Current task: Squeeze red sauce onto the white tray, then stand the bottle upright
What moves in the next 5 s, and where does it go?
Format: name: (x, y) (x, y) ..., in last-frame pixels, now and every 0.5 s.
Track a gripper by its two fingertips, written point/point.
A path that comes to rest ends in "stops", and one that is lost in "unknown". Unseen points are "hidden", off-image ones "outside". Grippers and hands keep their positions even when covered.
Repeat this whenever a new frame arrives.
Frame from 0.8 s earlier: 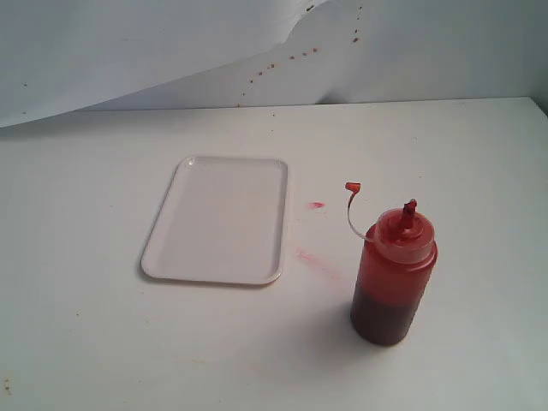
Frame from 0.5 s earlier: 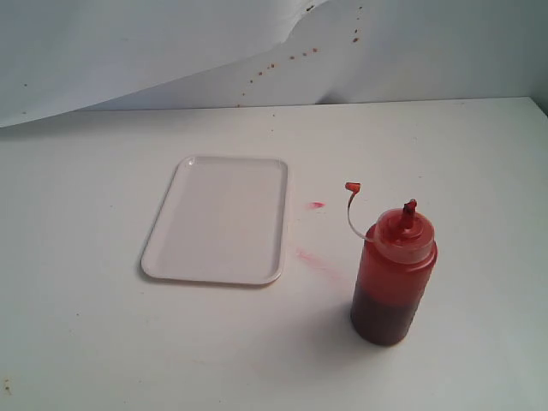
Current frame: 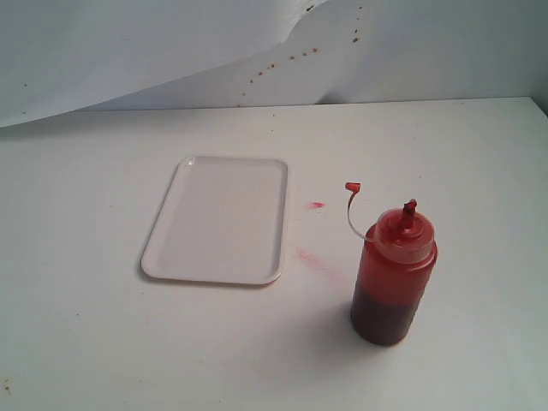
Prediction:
red sauce squeeze bottle: (394, 276) (394, 276) (394, 276) (394, 276) (394, 276) (394, 276) (394, 276) (394, 276) (394, 276) (399, 269) (406, 259)
robot's left gripper: outside outside outside (176, 194)/(176, 194) (238, 223)/(238, 223) (284, 244)/(284, 244) (284, 246)/(284, 246) (311, 267)/(313, 275) (339, 224)/(355, 272) (366, 232)/(391, 300) (374, 244)/(402, 304)

